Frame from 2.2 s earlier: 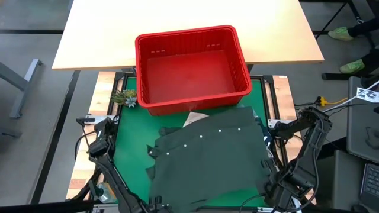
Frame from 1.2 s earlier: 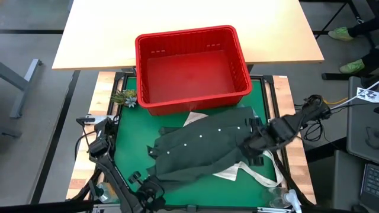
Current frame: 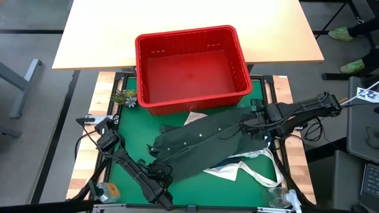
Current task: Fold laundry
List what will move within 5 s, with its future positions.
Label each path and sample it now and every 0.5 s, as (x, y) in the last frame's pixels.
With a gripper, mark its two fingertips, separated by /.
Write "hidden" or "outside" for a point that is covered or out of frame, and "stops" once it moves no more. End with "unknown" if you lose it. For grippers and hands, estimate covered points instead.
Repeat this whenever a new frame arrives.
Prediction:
dark green button-up shirt: (203, 144) (203, 144) (203, 144) (203, 144) (203, 144) (203, 144) (203, 144) (203, 144) (204, 144) (205, 145) (207, 155)
robot's left gripper: (152, 166)/(153, 167) (150, 166)/(154, 168) (153, 170)/(157, 174) (162, 179)/(166, 182) (175, 188)/(178, 193) (176, 188)/(178, 193) (177, 187)/(178, 192) (175, 179)/(178, 188) (171, 177)/(174, 183) (167, 181)/(167, 181) (157, 195)/(157, 195)
robot's right gripper: (251, 117)/(251, 117) (250, 116)/(250, 113) (253, 132)/(253, 124) (258, 147)/(257, 139) (254, 156)/(252, 149) (251, 153)/(250, 146) (256, 148)/(256, 147) (260, 150)/(259, 150) (260, 150)/(260, 150) (260, 152)/(260, 152) (263, 176)/(262, 175)

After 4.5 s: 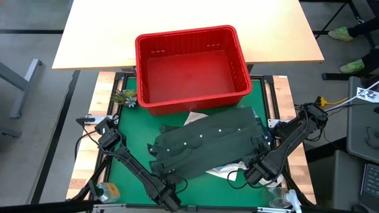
dark green button-up shirt: (205, 145) (207, 155) (208, 163) stops
robot's left gripper: (167, 181)/(167, 181) (157, 195)/(157, 195) (158, 200)/(158, 200) (157, 197)/(159, 203) (158, 197)/(159, 204) (159, 170)/(161, 177) (158, 144)/(159, 151) (162, 131)/(165, 136) (166, 130)/(169, 134) (167, 135)/(169, 138) (168, 139)/(170, 140)
robot's right gripper: (260, 152)/(260, 152) (263, 176)/(262, 175) (263, 190)/(263, 190) (263, 190)/(262, 188) (265, 187)/(262, 180) (250, 156)/(247, 149) (246, 135)/(245, 129) (239, 128)/(238, 122) (235, 124)/(235, 119) (234, 124)/(234, 119) (241, 121)/(242, 115)

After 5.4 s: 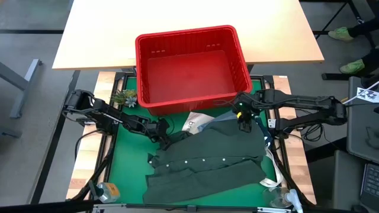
dark green button-up shirt: (207, 162) (207, 162) (207, 162) (207, 161) (206, 158) (205, 155) (204, 152) (204, 157) (203, 164) (202, 168) (203, 170)
robot's left gripper: (169, 139)/(169, 139) (169, 139)/(169, 139) (169, 139)/(170, 139) (172, 140)/(172, 140) (170, 140)/(170, 140) (162, 128)/(162, 128) (156, 120)/(156, 120) (157, 133)/(157, 133) (159, 152)/(159, 152) (154, 168)/(154, 168) (155, 179)/(155, 180)
robot's right gripper: (238, 123)/(239, 118) (235, 122)/(236, 117) (235, 124)/(235, 120) (235, 121)/(235, 121) (236, 119)/(236, 118) (235, 109)/(235, 109) (240, 107)/(241, 107) (241, 115)/(241, 115) (244, 137)/(244, 137) (248, 160)/(248, 160) (252, 168)/(252, 167)

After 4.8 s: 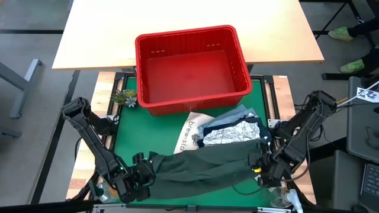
dark green button-up shirt: (203, 170) (203, 170) (203, 169) (203, 169) (203, 169) (201, 167) (197, 165) (192, 163) (192, 163) (189, 162) (189, 162)
robot's left gripper: (155, 176)/(155, 176) (155, 179)/(155, 181) (150, 183)/(151, 186) (159, 175)/(161, 181) (170, 181)/(172, 187) (156, 171)/(158, 174) (143, 157)/(145, 160) (145, 162)/(147, 164) (155, 164)/(156, 166) (162, 165)/(164, 169) (170, 155)/(173, 163)
robot's right gripper: (251, 167)/(251, 167) (252, 167)/(252, 167) (253, 171)/(253, 167) (253, 172)/(253, 166) (253, 172)/(253, 166) (253, 172)/(253, 166) (253, 172)/(253, 166) (249, 180)/(248, 174) (248, 182)/(247, 176) (244, 178)/(243, 171) (238, 172)/(237, 164)

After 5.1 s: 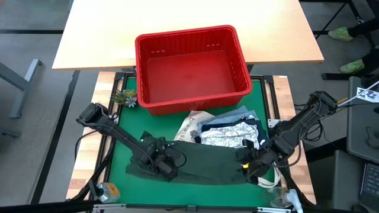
dark green button-up shirt: (188, 162) (188, 162) (188, 162) (188, 162) (188, 162) (188, 162) (188, 162) (189, 162) (200, 157) (206, 153) (208, 149)
robot's left gripper: (172, 153)/(174, 161) (176, 142)/(178, 149) (176, 141)/(178, 149) (176, 140)/(179, 148) (179, 138)/(181, 145) (186, 138)/(186, 145) (184, 140)/(184, 147) (184, 145)/(184, 145) (198, 143)/(198, 144) (194, 139)/(194, 139) (190, 140)/(190, 140)
robot's right gripper: (237, 171)/(236, 162) (235, 162)/(236, 151) (241, 157)/(242, 146) (241, 157)/(243, 149) (242, 154)/(242, 153) (242, 153)/(242, 153) (242, 154)/(242, 153) (243, 155)/(243, 154) (257, 141)/(257, 141) (252, 129)/(252, 129) (254, 123)/(254, 123)

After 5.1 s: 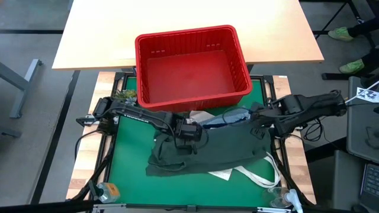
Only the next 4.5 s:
robot's left gripper: (191, 136)/(191, 136) (192, 125)/(192, 125) (192, 126)/(192, 128) (190, 123)/(191, 129) (173, 135)/(174, 140) (149, 147)/(151, 151) (151, 147)/(154, 150) (150, 146)/(156, 150) (155, 145)/(161, 148) (159, 149)/(164, 151)
robot's right gripper: (254, 121)/(255, 121) (256, 116)/(256, 116) (258, 117)/(258, 116) (256, 118)/(259, 113) (257, 123)/(260, 116) stops

